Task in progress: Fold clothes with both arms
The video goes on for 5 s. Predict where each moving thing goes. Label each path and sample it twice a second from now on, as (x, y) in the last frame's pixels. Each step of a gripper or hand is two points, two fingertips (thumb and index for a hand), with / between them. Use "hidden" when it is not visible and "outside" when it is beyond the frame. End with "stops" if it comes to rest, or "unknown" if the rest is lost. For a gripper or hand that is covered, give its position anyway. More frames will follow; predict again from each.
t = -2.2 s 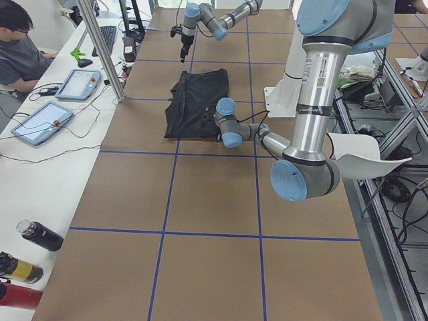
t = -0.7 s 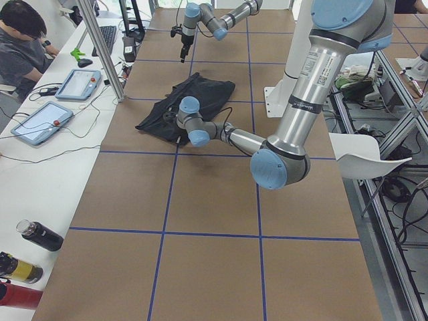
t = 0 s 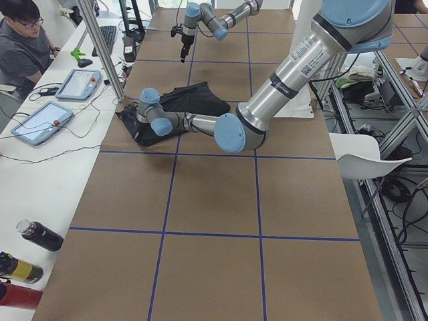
black garment: (173, 112) (173, 112) (174, 112) (174, 112) (174, 112) (174, 112) (174, 112) (174, 112) (182, 111) (192, 108) (197, 106)
human hand on the left: outside outside outside (22, 83)/(21, 90) (22, 83)/(22, 89) (20, 82)/(21, 88) (18, 81)/(19, 86) (15, 79)/(18, 85) (18, 75)/(20, 81) (22, 70)/(24, 77) (38, 75)/(41, 79)
robot's left gripper: (138, 142)/(139, 141) (132, 156)/(139, 148) (136, 164)/(147, 151) (136, 165)/(147, 153) stops
robot's right gripper: (183, 62)/(186, 55) (184, 66)/(187, 59) (179, 79)/(182, 72) (177, 87)/(180, 81) (178, 89)/(180, 84) (179, 90)/(180, 85) (179, 92)/(181, 87) (179, 90)/(180, 89) (184, 88)/(184, 88) (209, 85)/(209, 84) (219, 82)/(219, 82)

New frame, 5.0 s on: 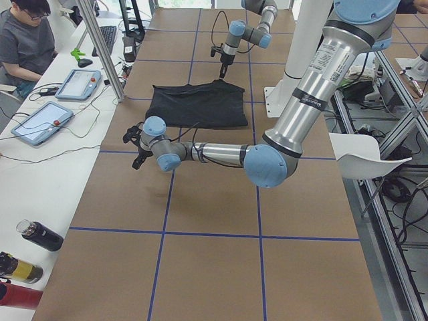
robot's right gripper: (219, 82)/(219, 82) (216, 82)/(217, 77) (212, 90)/(213, 80) (202, 93)/(202, 81) (199, 94)/(198, 81) (200, 92)/(198, 79) (202, 84)/(199, 71) (202, 78)/(199, 65) (204, 74)/(201, 63) (210, 70)/(207, 60) (216, 82)/(215, 72)

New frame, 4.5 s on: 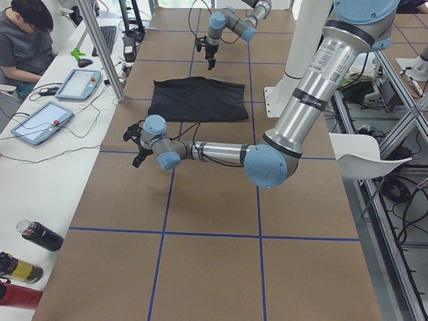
robot's left gripper: (138, 165)/(149, 152) (138, 166)/(149, 152) (138, 165)/(149, 152) (138, 165)/(149, 152) (138, 165)/(149, 152) (138, 165)/(149, 152) (138, 165)/(149, 152) (138, 165)/(149, 152) (138, 164)/(149, 151) (138, 158)/(149, 144) (139, 153)/(150, 140)
robot's right gripper: (210, 70)/(207, 60) (216, 82)/(215, 71) (218, 86)/(218, 74) (220, 86)/(220, 74) (221, 84)/(220, 71) (222, 80)/(221, 67) (225, 76)/(223, 63) (221, 75)/(219, 63) (202, 77)/(201, 66) (186, 81)/(186, 70) (178, 81)/(179, 69)

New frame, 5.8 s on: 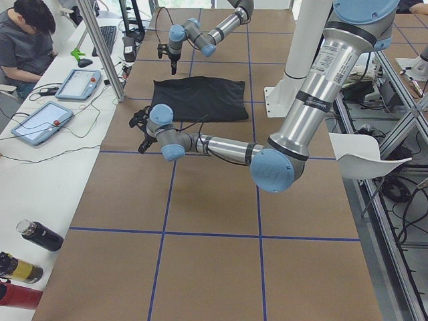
robot's left gripper: (143, 150)/(154, 137) (156, 146)/(164, 130) (195, 141)/(197, 124) (225, 128)/(224, 112) (236, 118)/(232, 104) (245, 120)/(240, 106) (246, 120)/(242, 109) (242, 115)/(242, 114) (242, 117)/(240, 112) (241, 115)/(241, 115) (241, 114)/(241, 114)
robot's right gripper: (173, 74)/(173, 63) (178, 72)/(179, 62) (201, 68)/(202, 60) (221, 69)/(222, 62) (226, 73)/(227, 65) (226, 73)/(227, 65) (226, 72)/(227, 65) (226, 72)/(227, 65) (226, 72)/(227, 65) (226, 72)/(227, 65) (223, 76)/(225, 69)

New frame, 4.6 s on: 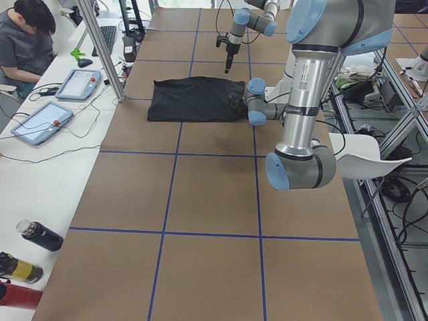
human hand on the left: (39, 77)/(43, 80) (39, 77)/(43, 80) (39, 77)/(43, 80) (39, 77)/(43, 80) (39, 77)/(43, 80) (39, 77)/(43, 80) (39, 77)/(43, 80) (38, 77)/(42, 80) (24, 78)/(27, 82) (15, 79)/(19, 84) (17, 80)/(20, 86)
robot's left gripper: (241, 115)/(241, 114) (242, 114)/(241, 113) (242, 113)/(242, 113) (242, 113)/(242, 113) (242, 113)/(242, 113) (242, 113)/(242, 113) (242, 113)/(242, 113) (242, 113)/(242, 113) (242, 112)/(242, 111) (246, 106)/(246, 105) (253, 96)/(253, 96)
robot's right gripper: (226, 73)/(227, 66) (222, 78)/(223, 70) (219, 81)/(220, 73) (218, 83)/(219, 76) (218, 84)/(219, 77) (220, 85)/(221, 79) (220, 85)/(221, 79) (220, 83)/(220, 82) (220, 81)/(220, 81) (223, 76)/(223, 76) (236, 69)/(236, 69)

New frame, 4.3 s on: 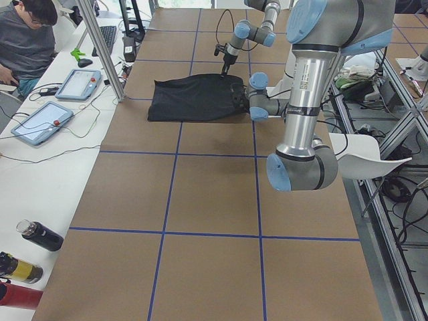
black garment: (197, 98) (202, 97) (207, 96) (206, 96) (200, 96) (196, 96) (194, 96) (193, 96) stops
human hand on the left: (15, 78)/(18, 84) (17, 80)/(20, 86) (19, 81)/(21, 88) (21, 82)/(22, 89) (21, 82)/(23, 89) (20, 82)/(22, 89) (21, 78)/(23, 85) (21, 74)/(23, 81) (22, 78)/(23, 85) (24, 81)/(24, 88) (36, 66)/(39, 72)
robot's left gripper: (244, 108)/(244, 108) (250, 101)/(250, 100) (253, 94)/(253, 94) (231, 91)/(231, 91) (212, 86)/(212, 86) (195, 87)/(195, 86) (183, 91)/(183, 91) (177, 99)/(177, 98) (170, 101)/(170, 101) (165, 106)/(164, 94) (171, 116)/(173, 101)
robot's right gripper: (221, 79)/(221, 79) (231, 71)/(231, 71) (238, 67)/(238, 67) (230, 68)/(230, 68) (219, 66)/(219, 66) (209, 66)/(209, 66) (200, 71)/(200, 71) (191, 77)/(192, 76) (185, 77)/(185, 77) (178, 72)/(181, 67) (185, 71)/(189, 64)

